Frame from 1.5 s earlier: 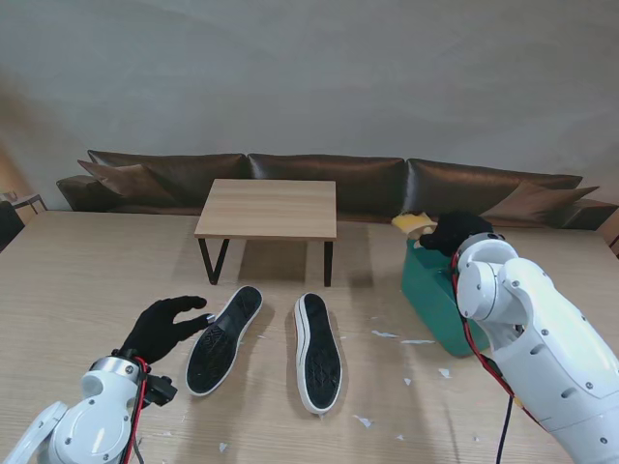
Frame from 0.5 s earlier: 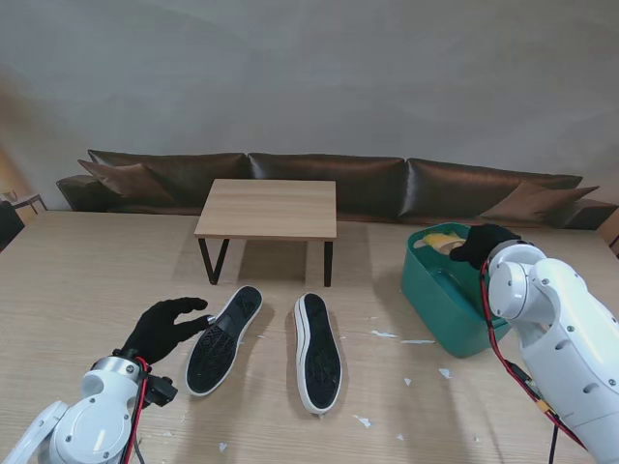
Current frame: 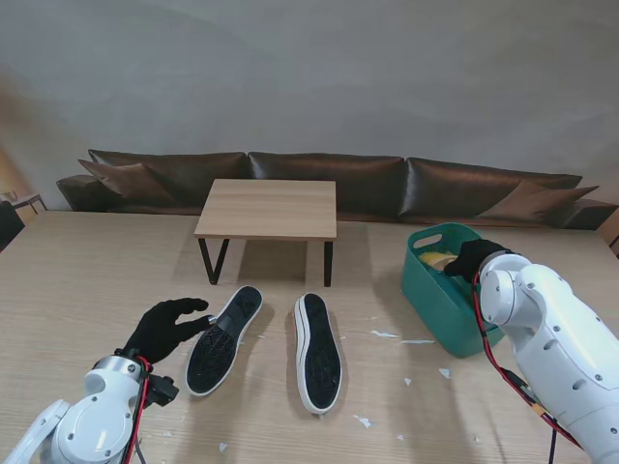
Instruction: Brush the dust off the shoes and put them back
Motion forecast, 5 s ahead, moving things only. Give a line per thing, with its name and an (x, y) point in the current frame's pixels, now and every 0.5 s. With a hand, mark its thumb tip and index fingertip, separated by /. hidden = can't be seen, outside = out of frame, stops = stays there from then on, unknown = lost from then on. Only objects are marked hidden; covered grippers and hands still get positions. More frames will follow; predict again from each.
yellow-bristled wooden brush: (442, 262) (445, 274) (448, 287) (451, 299) stops
left hand: (215, 320)/(208, 305) (216, 321)/(209, 307) (217, 323)/(210, 309) (219, 324)/(211, 310) (221, 321)/(214, 306) (222, 320)/(214, 301) (219, 317)/(209, 295) (212, 315)/(194, 292) (224, 317)/(202, 298) (235, 326)/(213, 308) (244, 330)/(223, 308)
right hand: (444, 270)/(454, 258) (444, 262)/(457, 250) (444, 255)/(460, 242) (443, 248)/(461, 235) (410, 249)/(418, 239) (375, 279)/(377, 265) (360, 307)/(361, 287) (359, 311)/(359, 294) stops

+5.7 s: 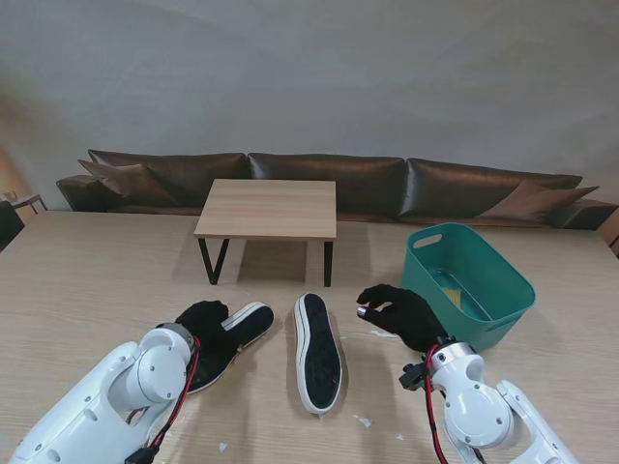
mustard sneaker with black sole: (223, 347) (231, 339) (250, 325) (258, 314) (260, 314) (259, 318) (251, 325) (243, 332) (237, 341) (235, 341) (233, 350)
left hand: (241, 348)/(227, 311) (242, 349)/(235, 309) (259, 342)/(257, 296) (259, 335)/(261, 289) (253, 335)/(258, 288) (247, 336)/(255, 290) (238, 341)/(250, 294) (230, 345)/(244, 299) (223, 352)/(233, 300) (221, 352)/(226, 297) (215, 343)/(216, 292)
right hand: (358, 310)/(358, 302) (333, 304)/(334, 296) (302, 287)/(302, 266) (284, 307)/(287, 283) (273, 321)/(280, 291) (267, 338)/(282, 298) (259, 353)/(270, 308) (250, 368)/(258, 317) (243, 378)/(246, 328) (244, 379)/(245, 329) (242, 384)/(240, 341)

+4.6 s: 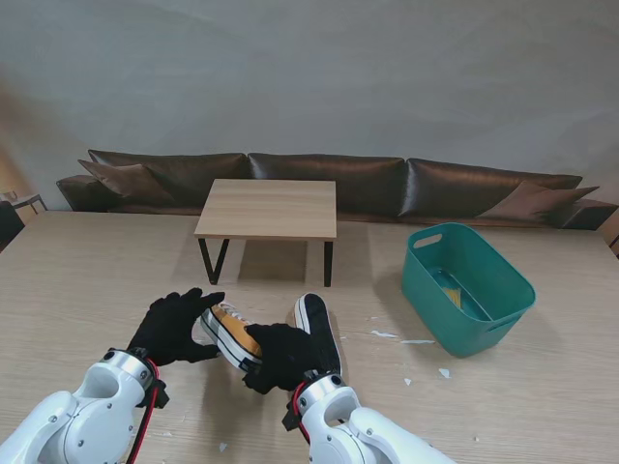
mustard sneaker with black sole: (235, 340) (233, 353) (228, 364) (221, 361) (219, 351) stops
left hand: (221, 352)/(224, 296) (213, 340)/(213, 290) (207, 347)/(200, 314) (206, 356)/(194, 331) (208, 355)/(196, 333) (212, 353)/(200, 332) (215, 353)/(204, 332) (222, 357)/(212, 334) (238, 365)/(230, 340) (252, 367)/(237, 345) (266, 368)/(244, 350)
right hand: (245, 378)/(246, 329) (240, 386)/(239, 345) (235, 401)/(231, 363) (230, 401)/(223, 365) (232, 392)/(222, 358) (239, 397)/(227, 367) (238, 396)/(231, 362) (226, 378)/(236, 340) (270, 341)/(279, 307) (282, 334)/(292, 304) (294, 327)/(304, 302)

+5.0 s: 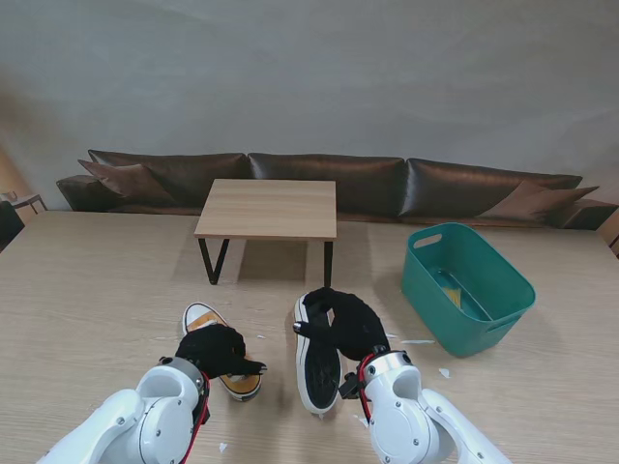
mustard sneaker with black sole: (221, 351) (221, 351) (221, 351) (221, 351) (220, 351) (213, 353) (211, 357) (209, 360) (211, 350) (223, 328) (231, 300)
left hand: (266, 368)/(244, 350) (268, 370)/(246, 355) (264, 381)/(246, 364) (256, 395)/(244, 368) (252, 403)/(242, 369) (245, 406)/(234, 372) (227, 415)/(225, 376) (218, 414)/(218, 377) (218, 397)/(220, 361) (224, 375)/(230, 337) (226, 349)/(237, 310)
right hand: (294, 327)/(304, 302) (295, 328)/(305, 303) (296, 329)/(305, 305) (298, 331)/(308, 307) (298, 332)/(309, 309) (299, 332)/(310, 312) stops

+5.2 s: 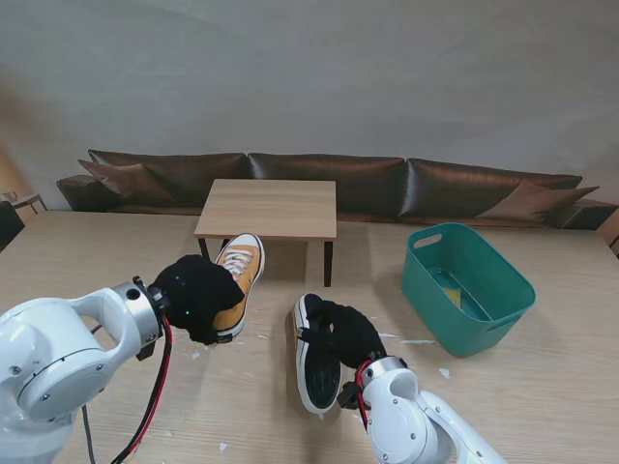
mustard sneaker with black sole: (233, 289) (226, 267) (216, 249) (207, 230) (212, 218) (216, 210) (217, 204) (221, 203) (225, 202) stops
left hand: (226, 339)/(240, 300) (217, 316)/(231, 278) (206, 296)/(219, 259) (196, 270)/(209, 235) (199, 252)/(211, 218) (204, 246)/(215, 214) (206, 241)/(215, 210) (214, 240)/(223, 210) (222, 240)/(232, 210) (225, 239)/(235, 206) (222, 239)/(230, 209)
right hand: (297, 333)/(308, 315) (296, 329)/(307, 313) (296, 319)/(306, 303) (300, 302)/(310, 293) (305, 295)/(315, 288) (308, 289)/(318, 283) (309, 287)/(320, 281) stops

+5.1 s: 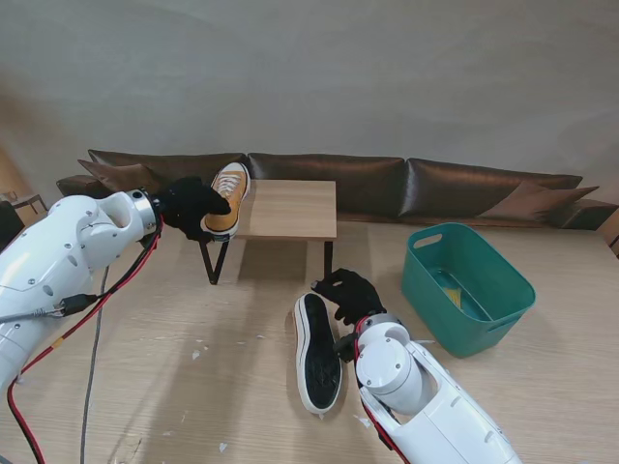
mustard sneaker with black sole: (318, 354) (318, 354) (318, 354) (318, 354) (318, 354) (318, 354) (318, 354) (318, 354) (316, 356) (313, 360) (313, 365)
left hand: (221, 239)/(229, 210) (218, 243)/(231, 209) (219, 243)/(232, 204) (228, 235)/(234, 192) (244, 225)/(248, 184) (280, 263)/(279, 228) (273, 291)/(268, 260) (266, 319)/(257, 292) (263, 327)/(254, 303) (263, 329)/(254, 308) (263, 331)/(253, 310)
right hand: (312, 285)/(324, 280) (312, 286)/(324, 281) (313, 287)/(324, 281) (313, 286)/(325, 281) (316, 288)/(329, 282) (324, 300)/(341, 293) (310, 310)/(335, 291) (297, 320)/(328, 288) (287, 330)/(319, 292) (285, 340)/(313, 296) (287, 347)/(311, 300)

